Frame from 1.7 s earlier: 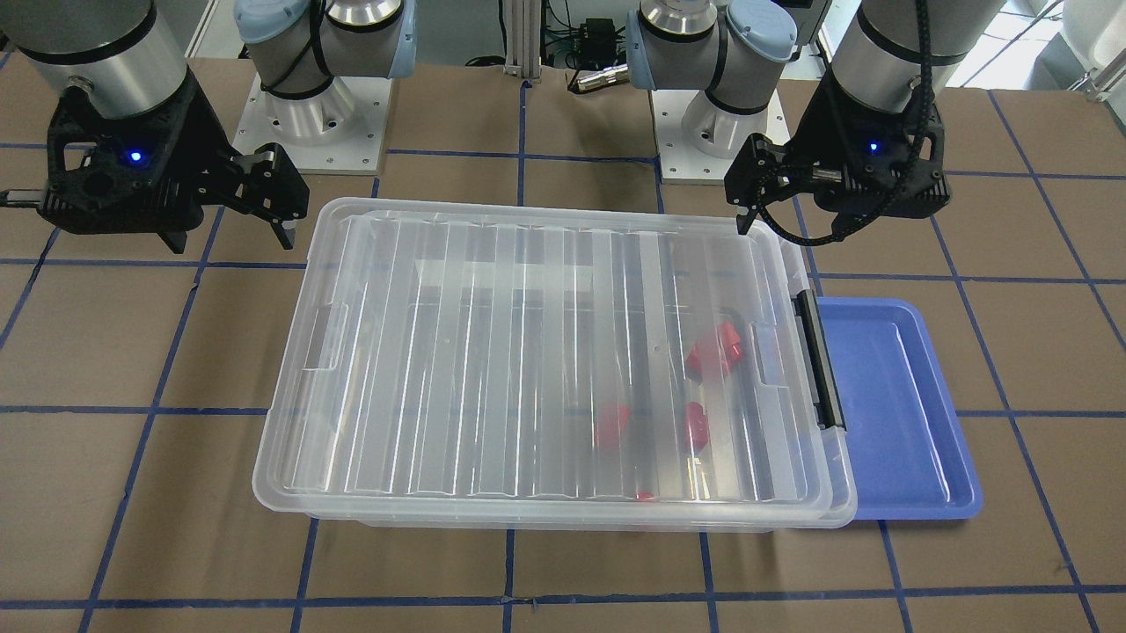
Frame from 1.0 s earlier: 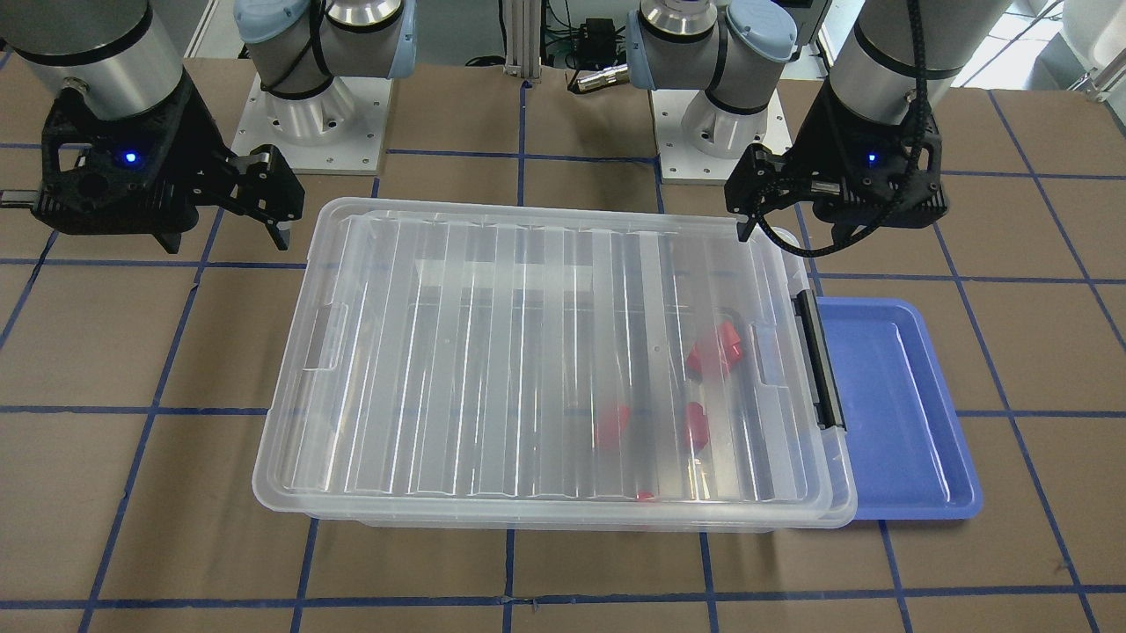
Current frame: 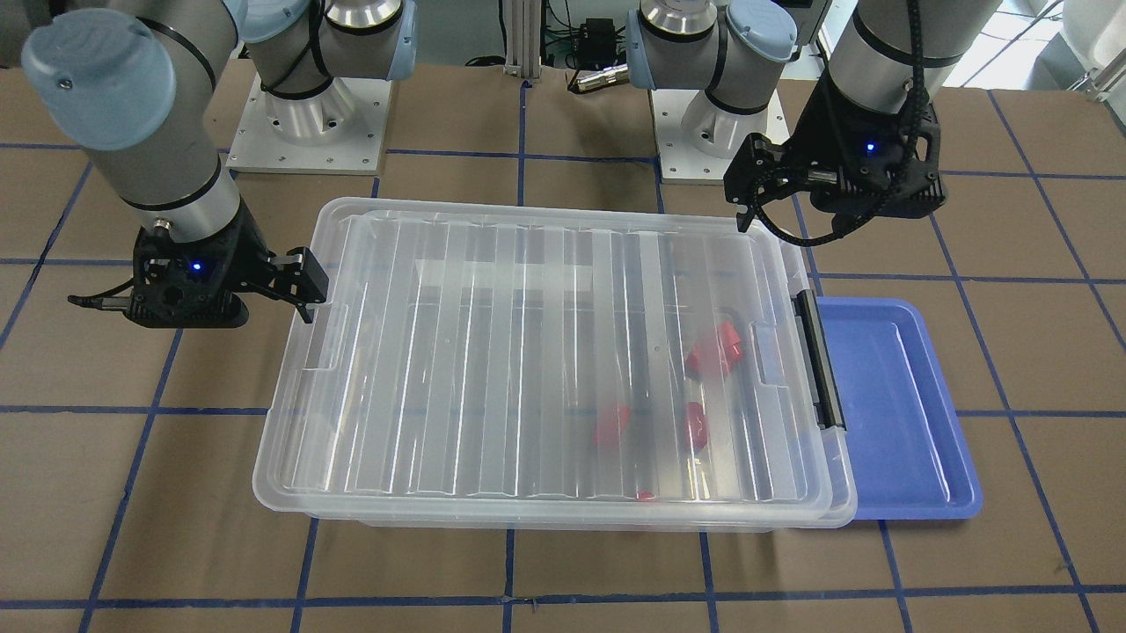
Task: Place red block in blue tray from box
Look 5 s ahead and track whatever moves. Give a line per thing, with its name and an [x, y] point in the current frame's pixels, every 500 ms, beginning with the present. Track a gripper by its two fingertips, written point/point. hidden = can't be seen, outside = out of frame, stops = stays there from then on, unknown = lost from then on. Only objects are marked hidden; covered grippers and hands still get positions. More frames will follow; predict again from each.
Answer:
clear plastic box lid: [547, 357] [536, 357] [514, 357] [463, 357] [424, 357] [400, 357] [396, 356] stops
robot's left gripper: [830, 233]/[743, 228] [831, 227]/[744, 221] [833, 230]/[746, 224] [812, 244]/[727, 236] [790, 278]/[705, 267] [769, 328]/[686, 317] [765, 371]/[683, 359] [785, 384]/[706, 377] [769, 396]/[695, 395] [755, 395]/[685, 399] [743, 392]/[676, 400]
robot's right gripper: [307, 316]/[224, 317] [316, 343]/[238, 344] [275, 346]/[194, 342] [226, 350]/[145, 340] [185, 348]/[104, 336] [162, 346]/[81, 332] [152, 345]/[71, 330] [151, 339]/[70, 325] [137, 326]/[52, 311] [200, 275]/[112, 263] [294, 254]/[206, 245]

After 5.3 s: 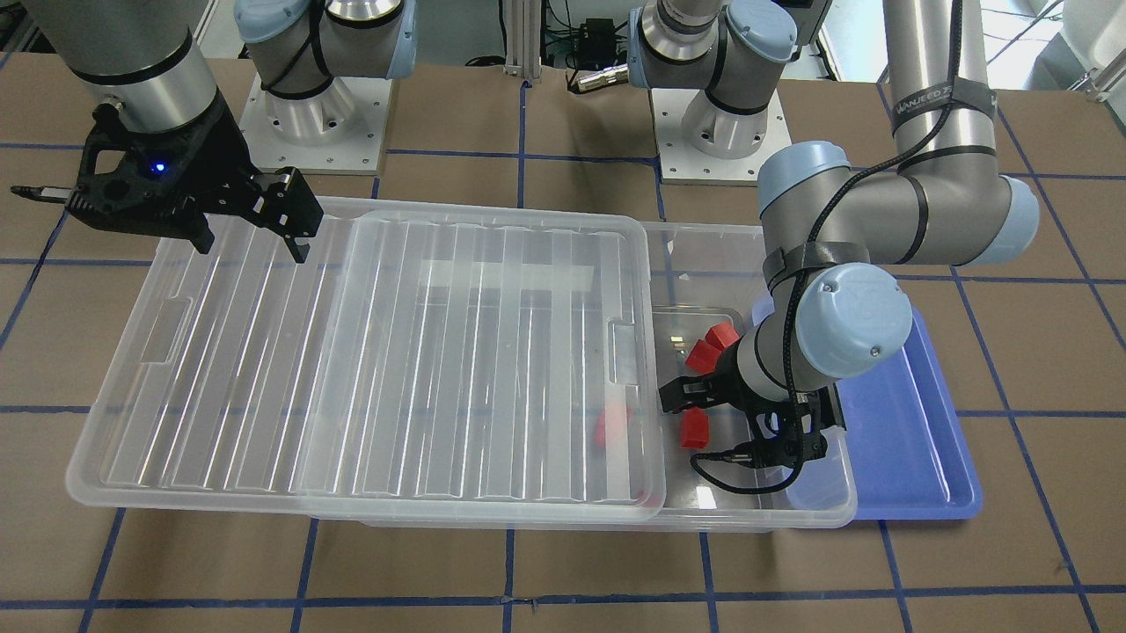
red block: [695, 426] [695, 426] [695, 426] [695, 426] [695, 426] [696, 426] [713, 422] [776, 410] [839, 397] [879, 391] [877, 399]
robot's left gripper: [740, 395]/[674, 405] [740, 397]/[675, 408] [744, 398]/[681, 409] [738, 405]/[677, 410] [734, 406]/[673, 410] [726, 422]/[668, 426] [709, 433]/[683, 435] [721, 428]/[698, 430] [773, 400]/[747, 403] [915, 394]/[893, 398] [916, 399]/[897, 401]
robot's right gripper: [300, 256]/[213, 247] [297, 257]/[210, 247] [295, 256]/[208, 247] [294, 257]/[206, 248] [277, 261]/[188, 252] [197, 264]/[108, 253] [106, 253]/[18, 246] [75, 253]/outside [91, 292]/[11, 291] [110, 313]/[35, 310] [125, 317]/[51, 313]

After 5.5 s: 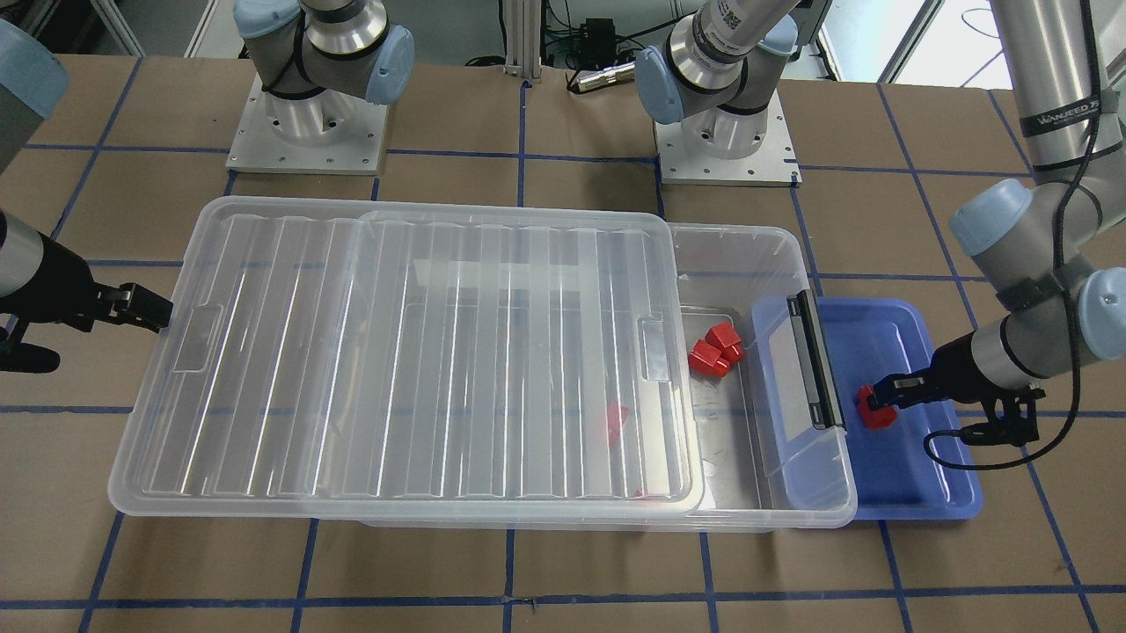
clear plastic box lid: [420, 357] [447, 358] [477, 360] [509, 362] [534, 364] stops
robot's left gripper: [894, 404]/[869, 405] [935, 392]/[879, 395] [929, 348]/[861, 348] [886, 297]/[805, 300] [851, 269]/[765, 273] [830, 223]/[736, 228] [811, 202]/[717, 204] [843, 209]/[751, 210] [825, 229]/[740, 227] stops
robot's right gripper: [166, 328]/[93, 323] [200, 333]/[125, 330] [228, 342]/[154, 338] [266, 346]/[190, 344] [274, 346]/[198, 344] [279, 350]/[202, 348] [245, 314]/[157, 311] [276, 227]/[186, 221] [300, 224]/[210, 216] stops

